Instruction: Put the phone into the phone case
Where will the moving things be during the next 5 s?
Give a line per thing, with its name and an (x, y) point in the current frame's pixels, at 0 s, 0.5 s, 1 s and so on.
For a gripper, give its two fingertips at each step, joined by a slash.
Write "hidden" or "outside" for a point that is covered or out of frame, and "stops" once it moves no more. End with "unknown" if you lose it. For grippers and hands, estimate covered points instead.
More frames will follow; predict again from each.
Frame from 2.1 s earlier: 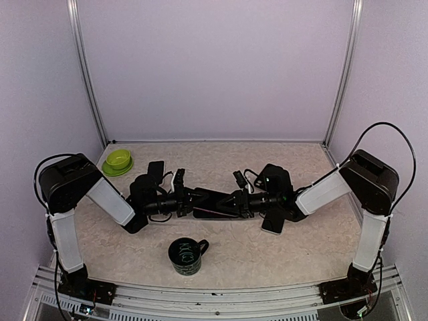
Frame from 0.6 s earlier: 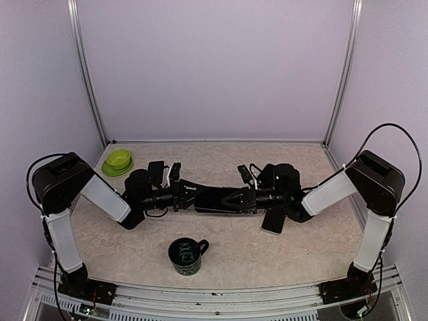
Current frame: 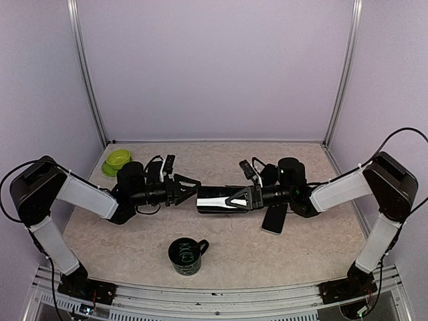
black phone: (223, 200) (229, 203) (232, 220) (231, 228) (231, 233) (231, 231) (233, 225) (233, 223) (233, 223) (234, 219) (236, 213)
black phone case: (223, 200) (229, 203) (231, 219) (230, 226) (230, 231) (230, 229) (232, 224) (233, 222) (233, 222) (233, 218) (236, 213)
robot's left gripper: (196, 190)/(199, 184) (198, 196)/(203, 192) (212, 197)/(217, 201) (212, 206)/(220, 215) (209, 208)/(217, 221) (213, 215)/(217, 230) (215, 219)/(217, 229) (216, 220)/(216, 223) (217, 218)/(217, 220) (214, 208)/(216, 214) (207, 200)/(211, 208)
robot's right gripper: (226, 202)/(226, 202) (234, 206)/(234, 205) (237, 223)/(237, 221) (238, 231)/(237, 228) (239, 234)/(238, 232) (238, 233)/(238, 230) (240, 227)/(239, 224) (240, 226)/(239, 223) (240, 226)/(240, 223) (239, 222)/(239, 219) (242, 216)/(241, 213)

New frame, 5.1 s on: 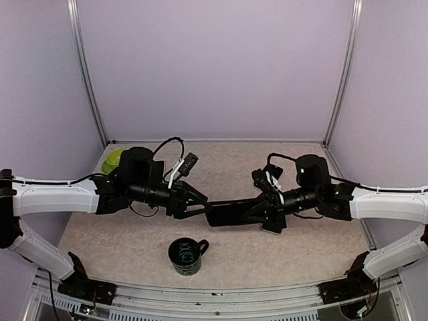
black phone: (237, 213) (237, 209) (234, 205) (232, 195) (230, 190) (231, 191) (230, 197) (230, 199) (231, 201) (236, 194) (237, 188)
black phone case: (237, 212) (237, 209) (234, 204) (232, 195) (230, 189) (231, 190) (230, 196) (230, 199) (231, 200) (236, 194) (237, 188)
robot's left gripper: (207, 200)/(211, 208) (209, 201)/(210, 203) (204, 194)/(209, 199) (203, 193)/(208, 199) (207, 196)/(208, 198) (208, 196)/(210, 199) (201, 189)/(205, 193) (204, 187)/(205, 188) (202, 188)/(203, 189) (202, 193)/(206, 196) (213, 196)/(215, 198)
robot's right gripper: (242, 216)/(242, 213) (243, 212)/(243, 210) (238, 208)/(238, 207) (236, 196)/(236, 195) (236, 193)/(236, 192) (237, 193)/(237, 192) (236, 199)/(236, 198) (236, 201)/(235, 201) (236, 203)/(235, 203) (241, 196)/(241, 196) (242, 191)/(242, 190)

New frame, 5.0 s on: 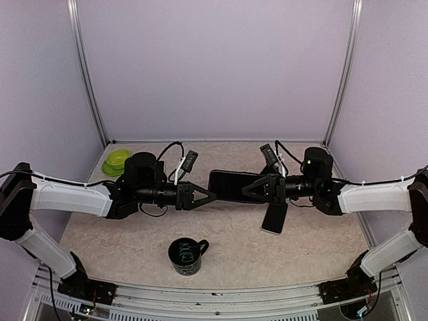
black phone: (237, 187) (239, 187) (235, 186) (235, 186) (236, 186) (236, 190) (236, 193) (235, 194) (232, 197) (230, 200) (229, 201)
black phone case: (237, 187) (239, 187) (235, 187) (235, 187) (236, 187) (236, 191) (236, 193) (235, 194) (232, 197) (230, 200) (229, 201)
robot's left gripper: (214, 196)/(216, 197) (216, 199)/(216, 199) (212, 197)/(213, 199) (204, 194)/(209, 200) (204, 194)/(210, 196) (214, 195)/(217, 195) (217, 198)/(217, 198) (218, 197)/(218, 197) (213, 200)/(214, 199) (210, 203)/(211, 203) (210, 204)/(211, 203)
robot's right gripper: (243, 191)/(242, 190) (243, 191)/(243, 191) (241, 189)/(241, 189) (240, 189)/(240, 190) (241, 188)/(241, 189) (239, 195)/(239, 195) (241, 196)/(241, 196) (240, 197)/(242, 193) (238, 211)/(242, 190) (227, 219)/(232, 189) (225, 216)/(230, 188)

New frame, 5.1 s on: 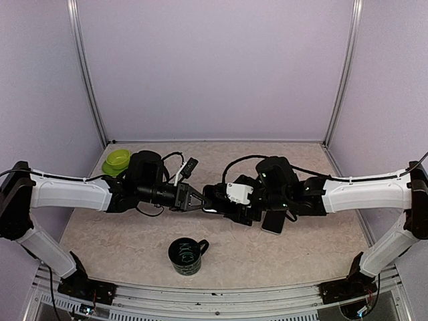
robot's left gripper: (210, 204)/(211, 203) (209, 205)/(210, 204) (208, 202)/(209, 202) (207, 202)/(209, 202) (204, 196)/(208, 195) (206, 197)/(210, 196) (206, 197)/(206, 197) (199, 197)/(204, 196) (205, 200)/(209, 199) (207, 198)/(208, 197) (196, 197)/(200, 195)
robot's right gripper: (225, 216)/(230, 189) (226, 219)/(230, 190) (227, 215)/(233, 186) (228, 215)/(232, 189) (229, 216)/(234, 191) (232, 217)/(238, 193) (234, 217)/(240, 194) (233, 212)/(240, 190) stops

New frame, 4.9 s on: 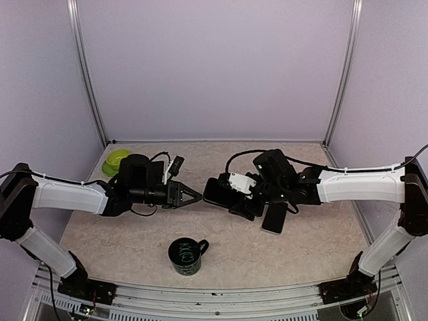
black phone: (227, 196) (231, 197) (230, 202) (227, 206) (223, 203) (221, 201) (220, 200) (214, 191) (203, 164) (204, 157) (204, 149)
black phone case: (227, 196) (231, 197) (230, 202) (227, 206) (223, 203) (221, 201) (220, 200) (214, 191) (203, 164) (204, 157) (204, 149)
robot's left gripper: (199, 198)/(201, 197) (194, 194)/(204, 191) (186, 187)/(204, 197) (180, 169)/(195, 192) (197, 176)/(206, 192) (207, 195)/(209, 198) (209, 194)/(210, 195) (197, 187)/(199, 188) (186, 166)/(187, 166) (188, 154)/(188, 154) (188, 152)/(188, 152)
robot's right gripper: (231, 210)/(238, 188) (235, 210)/(243, 189) (233, 216)/(237, 193) (232, 221)/(232, 197) (226, 214)/(227, 188) (228, 216)/(228, 189) (230, 213)/(230, 187) (227, 198)/(237, 166) (228, 160)/(247, 149) (214, 167)/(221, 169) (203, 170)/(206, 172)

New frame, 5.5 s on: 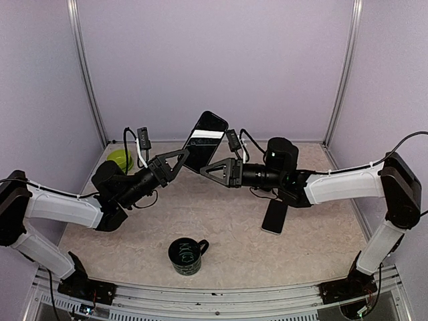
black phone: (204, 142) (202, 145) (199, 148) (197, 149) (195, 147) (192, 147) (184, 161) (181, 165) (182, 167) (185, 170) (188, 172)
black phone case: (204, 142) (202, 145) (199, 148) (197, 149) (195, 147) (192, 147) (184, 161) (181, 165) (182, 167) (185, 170) (188, 172)
robot's left gripper: (187, 151)/(188, 151) (185, 152)/(186, 152) (183, 160)/(183, 160) (180, 159)/(181, 159) (178, 159)/(179, 159) (177, 156)/(178, 156) (170, 168)/(173, 168) (165, 171)/(167, 169) (175, 175)/(176, 173) (179, 175)/(180, 173) (180, 176)/(181, 174)
robot's right gripper: (201, 171)/(203, 173) (199, 169)/(201, 170) (201, 167)/(202, 168) (197, 174)/(199, 174) (195, 178)/(195, 178) (200, 172)/(202, 172) (214, 156)/(217, 154) (223, 168)/(229, 166) (231, 174)/(238, 171) stops

